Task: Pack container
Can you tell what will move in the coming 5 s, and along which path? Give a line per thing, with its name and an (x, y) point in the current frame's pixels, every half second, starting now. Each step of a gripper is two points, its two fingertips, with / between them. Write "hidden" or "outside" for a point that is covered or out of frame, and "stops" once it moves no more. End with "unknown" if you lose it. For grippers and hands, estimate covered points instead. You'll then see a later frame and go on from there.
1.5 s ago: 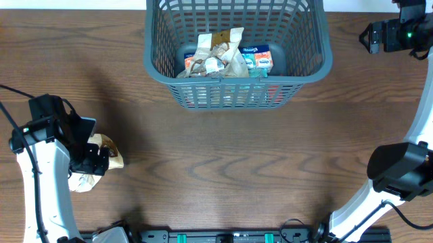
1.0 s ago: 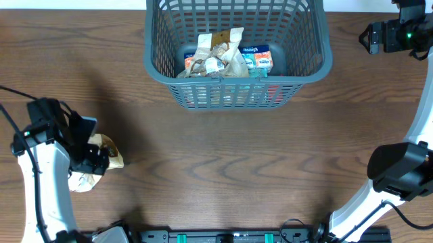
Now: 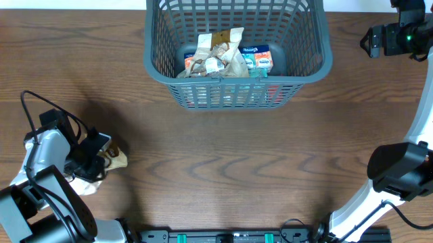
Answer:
beige paper snack pouch: (97, 165) (94, 126) (91, 86) (98, 45) (149, 10) (215, 17) (216, 42) (199, 47) (193, 49) stops
robot's left gripper: (90, 172)/(98, 176) (93, 173)/(94, 173) (92, 135)/(92, 135) (90, 41)/(91, 41) outside (214, 20)/(215, 21) (209, 43)/(209, 43) (188, 28)/(208, 57) (58, 4)/(106, 18) (45, 61)/(88, 61) (74, 92)/(117, 94)
robot's right gripper: (367, 42)/(405, 37) (367, 42)/(405, 37) (367, 42)/(405, 37) (367, 42)/(405, 37) (366, 43)/(404, 38) (366, 43)/(404, 38) (366, 44)/(404, 38) (367, 40)/(406, 35) (384, 3)/outside (367, 40)/(405, 39) (379, 47)/(423, 48)

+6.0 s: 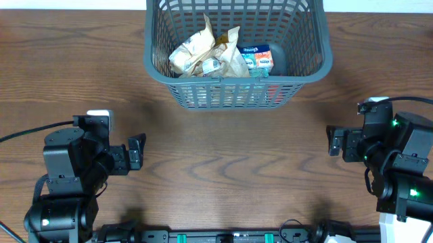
robot's right gripper: (333, 127)/(373, 126) (332, 129)/(372, 128) (327, 125)/(367, 124) (296, 129)/(335, 117) (297, 133)/(336, 125) (300, 136)/(338, 131) (302, 137)/(339, 133) (308, 134)/(345, 135) (317, 132)/(353, 137) stops

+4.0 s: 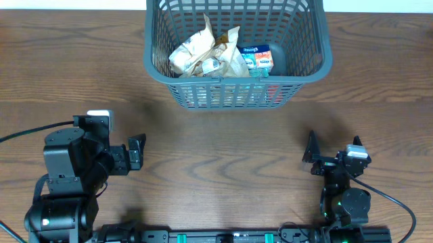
robot's left gripper: (98, 136)/(138, 138) (98, 136)/(138, 138) (94, 140)/(136, 143) (87, 139)/(132, 142) (79, 142)/(121, 139) (84, 146)/(123, 141) (93, 145)/(130, 139) (102, 142)/(139, 140) (114, 140)/(150, 142) stops

